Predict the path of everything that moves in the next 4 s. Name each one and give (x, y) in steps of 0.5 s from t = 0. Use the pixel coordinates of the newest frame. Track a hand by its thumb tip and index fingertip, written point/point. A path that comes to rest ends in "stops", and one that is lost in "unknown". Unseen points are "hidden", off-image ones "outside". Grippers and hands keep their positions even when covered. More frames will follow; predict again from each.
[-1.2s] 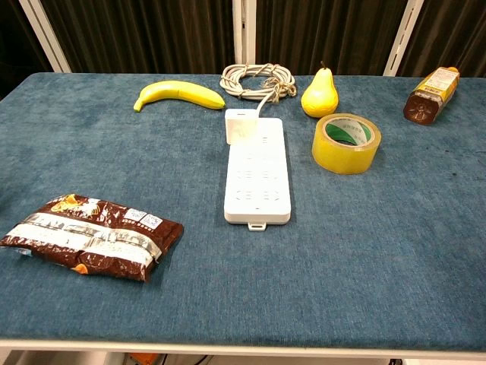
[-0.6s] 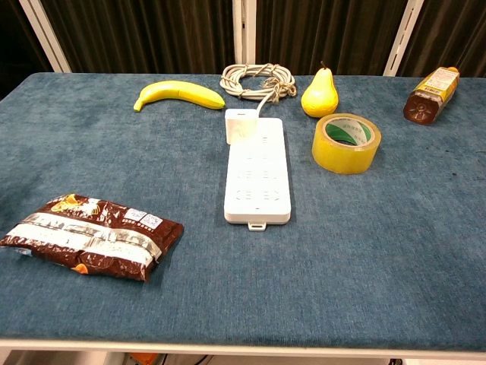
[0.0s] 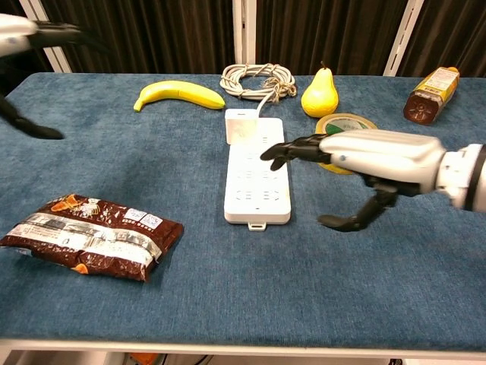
white charger plug: (241, 126) (241, 126) (239, 127) (238, 127) (238, 127) (238, 125) (237, 108) (214, 105) (177, 120)
left robot hand: (63, 136)/(108, 50) (161, 141)/(197, 94) (218, 148)/(247, 113) (240, 144)/(265, 118) (245, 139)/(256, 126) (246, 134)/(256, 121) (246, 117)/(255, 101) (214, 110)/(230, 77) (162, 116)/(188, 58)
right robot hand: (319, 220)/(261, 157) (292, 224)/(247, 186) (288, 230)/(245, 191) (284, 232)/(243, 193) (282, 232)/(241, 194) (281, 233)/(241, 194) (283, 231)/(242, 190) (341, 195)/(301, 139) (437, 135)/(399, 60)

